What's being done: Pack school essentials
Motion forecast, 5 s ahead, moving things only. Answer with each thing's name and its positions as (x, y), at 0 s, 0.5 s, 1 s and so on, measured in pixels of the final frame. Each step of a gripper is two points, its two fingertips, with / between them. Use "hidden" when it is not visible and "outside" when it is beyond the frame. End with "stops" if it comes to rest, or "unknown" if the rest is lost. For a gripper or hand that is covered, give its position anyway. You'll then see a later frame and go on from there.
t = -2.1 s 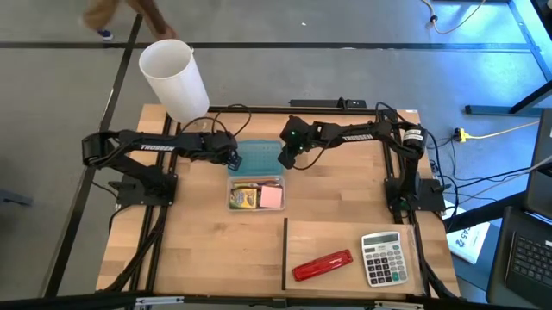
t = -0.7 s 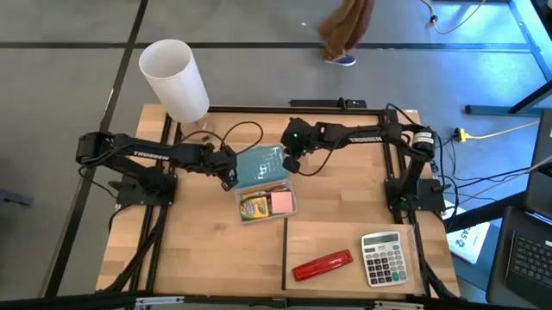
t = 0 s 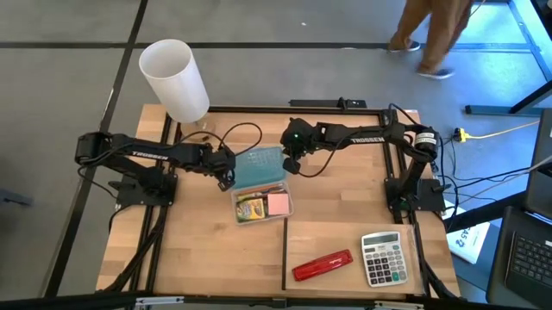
robot's left gripper: (226, 168)/(226, 168) (225, 161)/(225, 161) (232, 149)/(232, 149) (235, 156)/(235, 156) (234, 154)/(236, 158) (234, 155)/(235, 159) (234, 159)/(235, 161) (233, 158)/(233, 158) (236, 152)/(236, 152) stops
robot's right gripper: (283, 153)/(283, 153) (284, 152)/(284, 152) (272, 150)/(272, 150) (274, 153)/(274, 149) (273, 156)/(274, 146) (273, 156)/(274, 146) (273, 156)/(274, 146) (273, 156)/(275, 146) (272, 150)/(273, 140) (273, 151)/(275, 141) (276, 152)/(278, 143)

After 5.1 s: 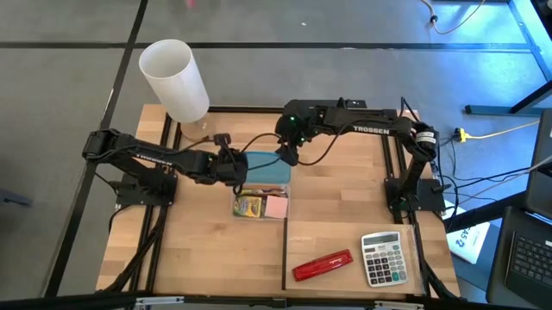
robot's left gripper: (239, 151)/(239, 151) (239, 152)/(239, 152) (238, 149)/(238, 149) (238, 149)/(238, 149) (238, 147)/(238, 147) (238, 148)/(238, 148) (238, 148)/(238, 148) (240, 151)/(240, 151) (244, 156)/(244, 156) (244, 164)/(244, 164) (244, 164)/(244, 168)
robot's right gripper: (276, 152)/(278, 143) (281, 158)/(283, 149) (294, 178)/(300, 171) (290, 186)/(297, 181) (289, 185)/(297, 180) (288, 186)/(296, 181) (290, 185)/(294, 182) stops

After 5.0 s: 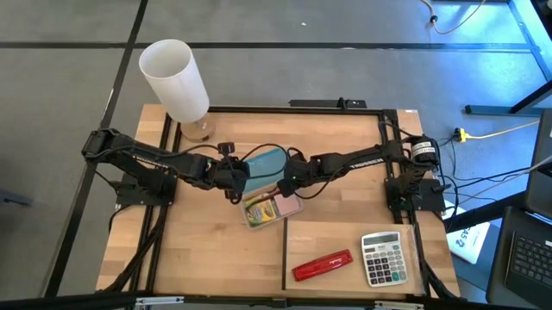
clear pencil case with teal lid: (267, 188) (266, 190) (265, 193) (265, 193) (265, 193) (266, 193) (266, 195) (266, 188) (261, 176) stops
robot's left gripper: (244, 164)/(244, 168) (243, 163)/(244, 168) (227, 167)/(228, 171) (224, 163)/(226, 167) (220, 172)/(222, 176) (222, 177)/(225, 180) (221, 180)/(224, 181) (209, 190)/(212, 192) (219, 175)/(223, 177) (221, 171)/(225, 172) (225, 168)/(229, 170)
robot's right gripper: (291, 181)/(292, 180) (291, 181)/(293, 180) (290, 186)/(291, 185) (290, 190)/(295, 186) (291, 189)/(297, 185) (292, 190)/(297, 186) (293, 186)/(294, 186) (292, 179)/(293, 179) (291, 168)/(291, 168) stops

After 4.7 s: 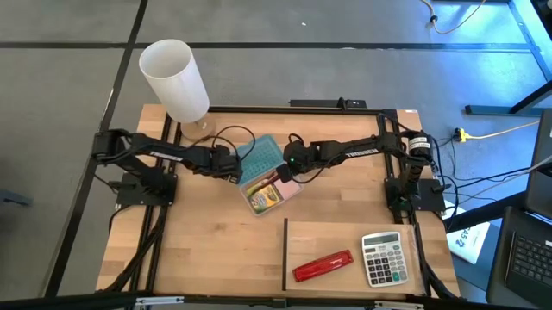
clear pencil case with teal lid: (262, 175) (263, 174) (263, 173) (265, 172) (266, 172) (270, 175) (273, 178) (276, 181) (279, 183) stops
robot's left gripper: (223, 170)/(226, 171) (227, 167)/(230, 169) (228, 163)/(231, 166) (231, 162)/(233, 166) (234, 165)/(235, 168) (237, 170)/(238, 174) (242, 177)/(242, 181) (248, 184)/(247, 188) (248, 189)/(247, 194) (254, 191)/(252, 195) (254, 188)/(252, 192)

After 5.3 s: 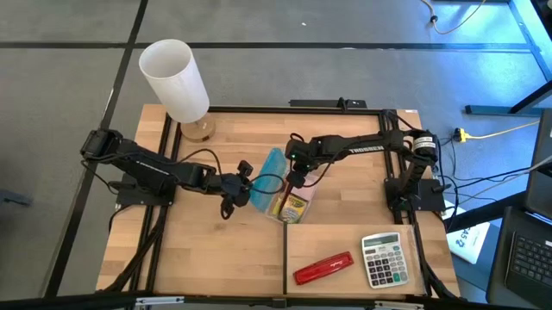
clear pencil case with teal lid: (281, 187) (284, 188) (289, 189) (290, 192) (288, 191) (285, 190) (284, 188) (284, 180) (285, 173) stops
robot's left gripper: (256, 188)/(255, 191) (260, 188)/(258, 192) (267, 186)/(265, 190) (273, 192)/(271, 196) (272, 179)/(271, 183) (268, 172)/(268, 176) (265, 167)/(265, 172) (254, 160)/(254, 164) (238, 152)/(238, 152) (211, 150)/(211, 150) (198, 150)/(198, 150)
robot's right gripper: (297, 169)/(298, 166) (300, 168)/(301, 165) (303, 161)/(305, 158) (291, 167)/(292, 164) (301, 183)/(302, 180) (301, 192)/(301, 188) (292, 175)/(293, 172) (291, 160)/(293, 157) (295, 147)/(295, 147) (317, 139)/(317, 139) (343, 147)/(343, 147)

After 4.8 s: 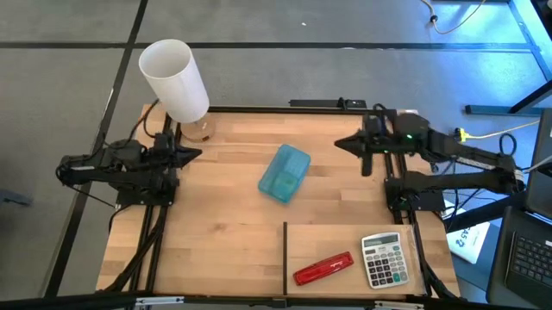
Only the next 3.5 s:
robot's left gripper: (203, 152)/(203, 152) (197, 149)/(197, 149) (197, 149)/(197, 149) (209, 155)/(209, 155) (217, 164)/(217, 164) stops
robot's right gripper: (333, 143)/(333, 143) (358, 149)/(358, 149) (367, 149)/(367, 149) (353, 155)/(353, 155) (346, 161)/(346, 161) stops

